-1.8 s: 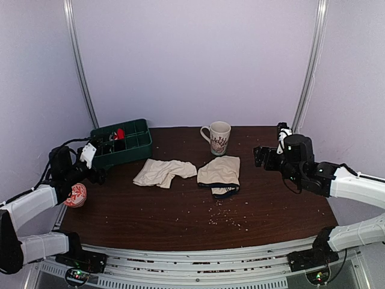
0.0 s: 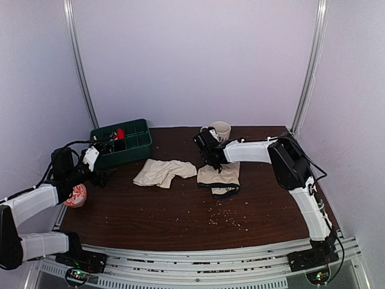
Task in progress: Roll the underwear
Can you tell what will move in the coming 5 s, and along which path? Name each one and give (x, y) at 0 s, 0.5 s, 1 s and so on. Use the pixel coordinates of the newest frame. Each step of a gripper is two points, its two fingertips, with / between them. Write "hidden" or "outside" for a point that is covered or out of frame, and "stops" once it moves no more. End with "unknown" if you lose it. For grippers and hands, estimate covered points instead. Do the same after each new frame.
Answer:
white patterned mug: (218, 138) (227, 131) (235, 126) stops
beige underwear with dark trim: (221, 175) (221, 175) (221, 175) (221, 175) (221, 175) (221, 175) (221, 175) (242, 167) (259, 161) stops
robot's left gripper: (101, 154)/(116, 170) (102, 156)/(117, 172) (104, 159)/(118, 175) (108, 163)/(120, 181) stops
robot's right gripper: (211, 152)/(231, 147) (225, 145)/(243, 140) (233, 138)/(251, 134) (233, 142)/(253, 138) (210, 160)/(231, 151) (200, 179)/(220, 167) (200, 186)/(218, 174) (234, 168)/(255, 164) (216, 165)/(238, 154) (190, 199)/(196, 180) (174, 194)/(174, 177)

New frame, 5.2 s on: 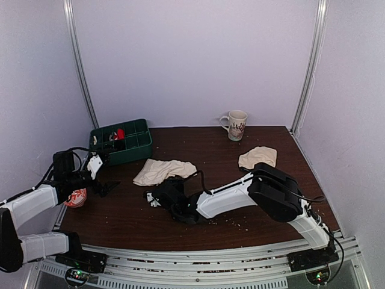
plain cream underwear: (162, 172) (162, 172) (162, 172) (164, 175) (188, 182) (198, 182) (207, 184) stops
robot's left gripper: (108, 162)/(120, 182) (109, 163)/(120, 183) (109, 163)/(120, 183) (109, 164)/(120, 183) (109, 143)/(119, 169) (154, 147)/(157, 176) (179, 169)/(183, 198) (188, 171)/(194, 197) (195, 156)/(204, 177) (189, 166)/(195, 180) (186, 166)/(186, 166)
robot's right gripper: (172, 193)/(171, 178) (171, 187)/(170, 186) (173, 183)/(173, 183) (175, 157)/(175, 157) (189, 125)/(189, 125) (205, 128)/(205, 127) (216, 135)/(216, 135) (220, 133)/(220, 133) stops

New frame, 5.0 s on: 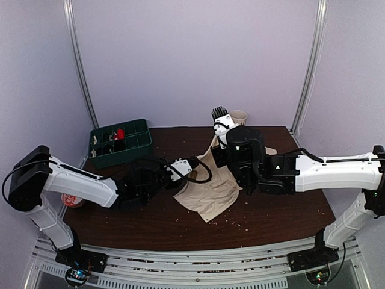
plain cream underwear: (210, 184) (187, 162) (195, 187) (200, 178) (199, 174) (200, 194) (200, 188) (199, 183) (200, 190) (200, 195) (201, 195)
robot's left gripper: (182, 159)/(182, 160) (164, 139)/(164, 140) (159, 164)/(160, 165) (166, 161)/(166, 162) (152, 158)/(152, 158) (154, 175)/(154, 175) (170, 161)/(170, 161) (169, 158)/(169, 159) (172, 172)/(172, 174) (173, 193)/(173, 196) (176, 201)/(175, 204)
robot's right gripper: (221, 133)/(222, 133) (229, 127)/(229, 127) (225, 140)/(225, 140) (220, 138)/(220, 138) (228, 134)/(228, 134) (221, 139)/(221, 139) (212, 135)/(213, 135) (214, 141)/(214, 141) (219, 159)/(219, 159) (229, 183)/(229, 183) (230, 196)/(230, 195)

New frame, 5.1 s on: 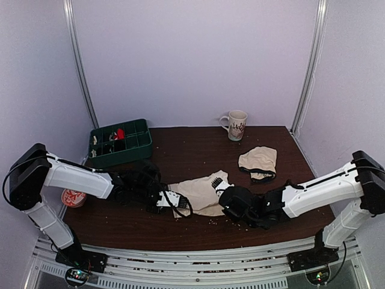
robot's left gripper: (176, 202)/(175, 205) (175, 206)/(172, 216) (174, 182)/(172, 199) (179, 185)/(179, 185) (177, 185)/(177, 185) (172, 159)/(176, 183) (171, 196)/(166, 220) (181, 202)/(176, 220) (179, 203)/(178, 212) (176, 208)/(176, 208) (176, 199)/(176, 199)
robot's right gripper: (230, 198)/(230, 198) (233, 203)/(236, 200) (225, 196)/(237, 186) (220, 171)/(221, 171) (224, 174)/(225, 174) (216, 169)/(229, 163) (230, 180)/(249, 171) (233, 173)/(252, 165) (233, 173)/(253, 166) (230, 180)/(250, 170) (217, 192)/(235, 177)

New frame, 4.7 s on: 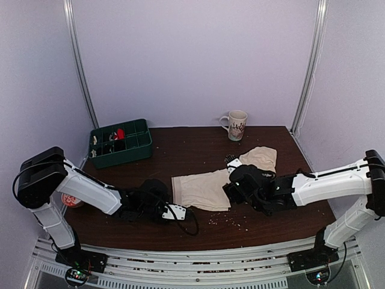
robot's left gripper: (176, 207)/(176, 207) (176, 199)/(176, 199) (176, 199)/(175, 212) (178, 198)/(177, 209) (178, 197)/(177, 204) (176, 197)/(176, 199) (176, 200)/(176, 200) (175, 202)/(175, 202) (175, 200)/(175, 200) stops
robot's right gripper: (227, 185)/(246, 173) (211, 199)/(228, 182) (209, 203)/(225, 185) (213, 197)/(231, 180) (214, 195)/(232, 179) (215, 196)/(232, 180) (215, 200)/(232, 183) (211, 220)/(222, 199) (202, 220)/(211, 200) (192, 213)/(199, 196) (206, 205)/(212, 192)

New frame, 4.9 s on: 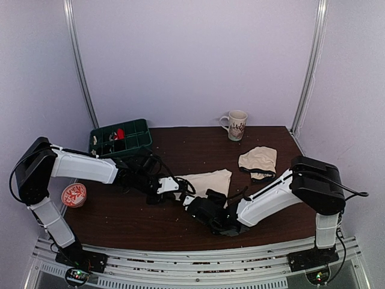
robot's left gripper: (174, 198)/(174, 198) (174, 197)/(174, 200) (173, 195)/(170, 214) (176, 194)/(174, 212) (175, 198)/(174, 206) (173, 201)/(173, 201) (174, 198)/(174, 198) (174, 200)/(174, 200) (170, 210)/(170, 210) (166, 204)/(166, 204) (169, 186)/(169, 186)
robot's right gripper: (204, 205)/(210, 191) (215, 205)/(218, 199) (215, 206)/(217, 203) (213, 206)/(214, 203) (215, 204)/(216, 202) (216, 205)/(218, 203) (217, 207)/(219, 203) (219, 204)/(219, 204) (218, 211)/(218, 211) (213, 200)/(213, 199) (218, 185)/(218, 185)

